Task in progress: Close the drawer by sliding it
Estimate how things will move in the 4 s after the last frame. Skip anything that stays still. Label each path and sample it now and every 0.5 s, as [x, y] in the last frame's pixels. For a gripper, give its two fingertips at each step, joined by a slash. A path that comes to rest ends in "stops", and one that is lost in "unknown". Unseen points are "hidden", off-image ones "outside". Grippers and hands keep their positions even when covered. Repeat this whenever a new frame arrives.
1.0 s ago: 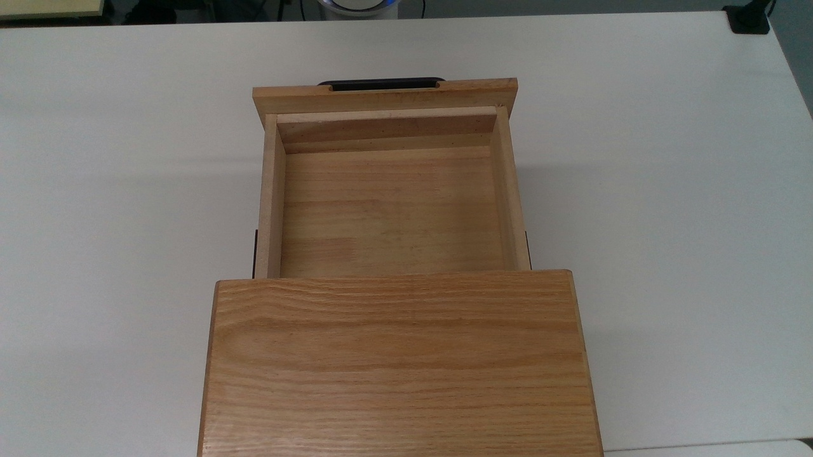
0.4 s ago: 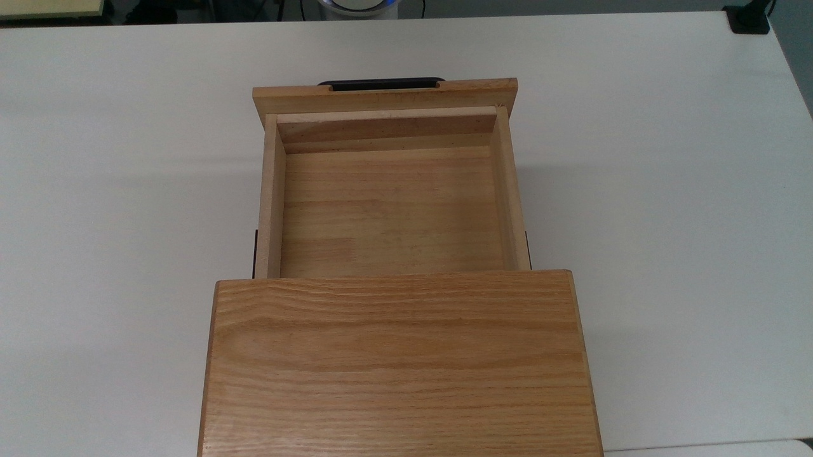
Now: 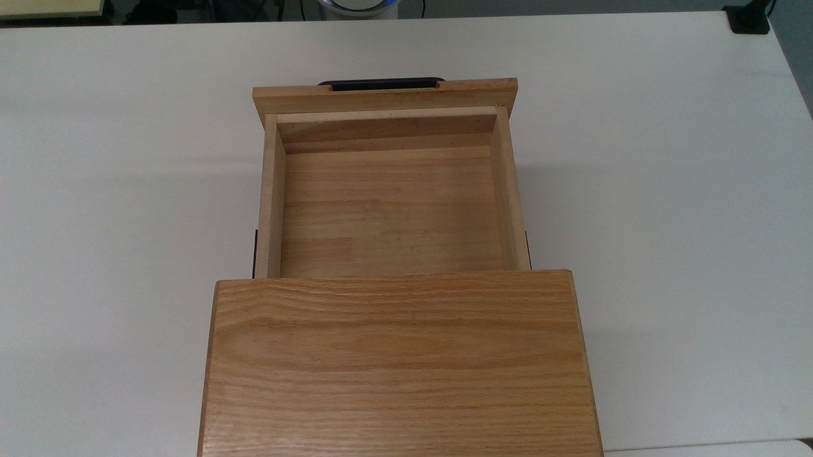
wooden drawer with black handle: [391, 206] [391, 206] [391, 210] [392, 239] [395, 319] [397, 390] [397, 402] stops
gripper: [208, 5]/[280, 9] [250, 24]/[298, 24] [368, 59]/[368, 59] [408, 114]/[408, 114] [414, 176]/[415, 176] [421, 260]/[422, 260] [385, 253]/[386, 254] [322, 112]/[344, 113] [269, 54]/[339, 58]

